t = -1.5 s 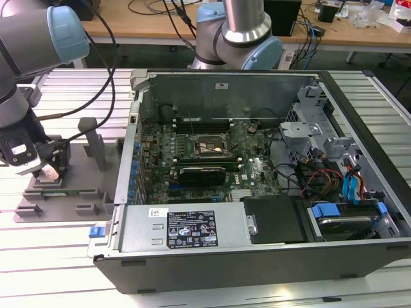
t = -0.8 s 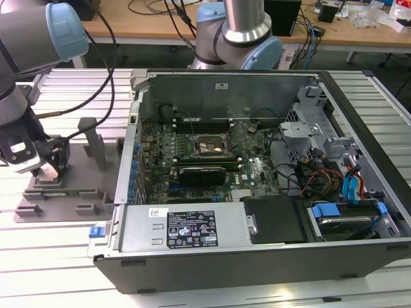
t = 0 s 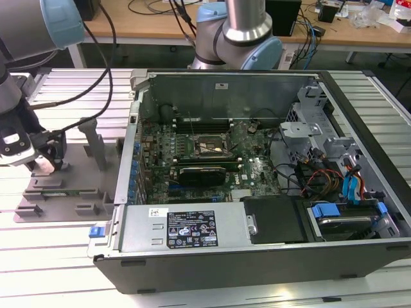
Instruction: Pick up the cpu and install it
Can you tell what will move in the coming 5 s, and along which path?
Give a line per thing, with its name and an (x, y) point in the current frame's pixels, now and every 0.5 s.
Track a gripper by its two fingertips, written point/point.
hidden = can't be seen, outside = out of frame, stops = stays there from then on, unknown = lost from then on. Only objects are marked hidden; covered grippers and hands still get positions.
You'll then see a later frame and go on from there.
square silver CPU: (44, 166) (42, 163) (39, 160) (36, 157) (33, 153) (32, 151) (30, 148) (26, 144) (23, 140) (21, 136) (19, 133)
gripper: (62, 170)/(40, 171) (59, 166)/(37, 167) (57, 163)/(34, 163) (55, 159)/(32, 160) (53, 157)/(30, 158) (51, 154)/(28, 155) (50, 152)/(26, 153) (47, 148)/(23, 148) (45, 144)/(21, 145) (43, 140)/(18, 141) (41, 138)/(16, 138)

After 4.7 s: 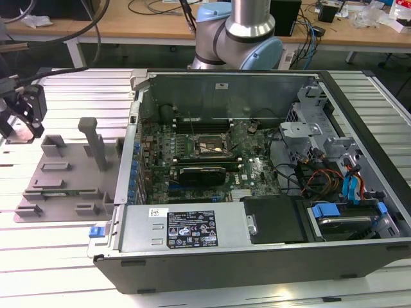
square silver CPU: (20, 134) (19, 132) (17, 130) (16, 128) (14, 126) (14, 125) (14, 123) (16, 120) (18, 118) (21, 115) (23, 113)
gripper: (43, 139)/(17, 140) (41, 137)/(16, 138) (40, 135)/(14, 136) (39, 133)/(13, 134) (37, 131)/(11, 132) (37, 130)/(11, 131) (41, 130)/(14, 131) (38, 125)/(11, 126) (35, 120)/(8, 121) (38, 118)/(11, 119) (43, 117)/(15, 118)

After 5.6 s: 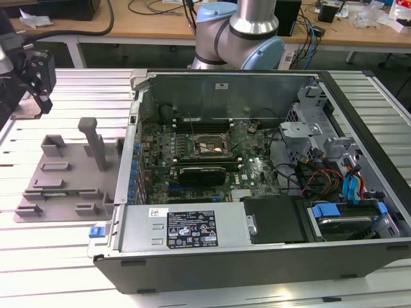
square silver CPU: (26, 110) (35, 109) (45, 108) (53, 108) (63, 108) (71, 108) (78, 108) (86, 108) (97, 107) (105, 107) (113, 107)
gripper: (51, 116)/(23, 117) (59, 115)/(32, 116) (69, 114)/(41, 115) (75, 114)/(48, 115) (83, 114)/(56, 115) (92, 114)/(65, 114) (99, 113)/(72, 114) (106, 113)/(80, 114) (116, 113)/(90, 114) (124, 113)/(97, 114) (130, 113)/(104, 114)

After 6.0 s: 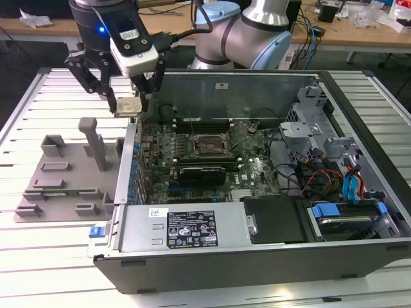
square silver CPU: (128, 107) (140, 107) (147, 107) (153, 107) (162, 106) (175, 106) (187, 106) (201, 106) (216, 106) (220, 107) (219, 108)
gripper: (145, 112)/(119, 113) (156, 112)/(130, 113) (162, 112)/(136, 113) (169, 112)/(143, 113) (174, 112)/(149, 113) (190, 111)/(164, 112) (200, 111)/(175, 112) (214, 111)/(189, 112) (230, 110)/(205, 111) stops

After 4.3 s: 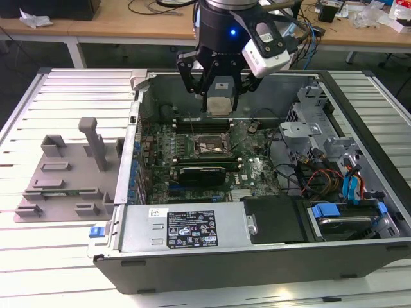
square silver CPU: (220, 106) (219, 108) (219, 110) (218, 112) (218, 115) (218, 117) (217, 120) (217, 123) (216, 124) (215, 123) (214, 119)
gripper: (231, 110)/(206, 111) (231, 112)/(206, 113) (231, 114)/(206, 115) (230, 116)/(206, 117) (230, 120)/(206, 121) (229, 122)/(206, 123) (229, 124)/(205, 125) (229, 126)/(205, 127) (228, 129)/(205, 130) (226, 126)/(204, 127) (224, 122)/(203, 123)

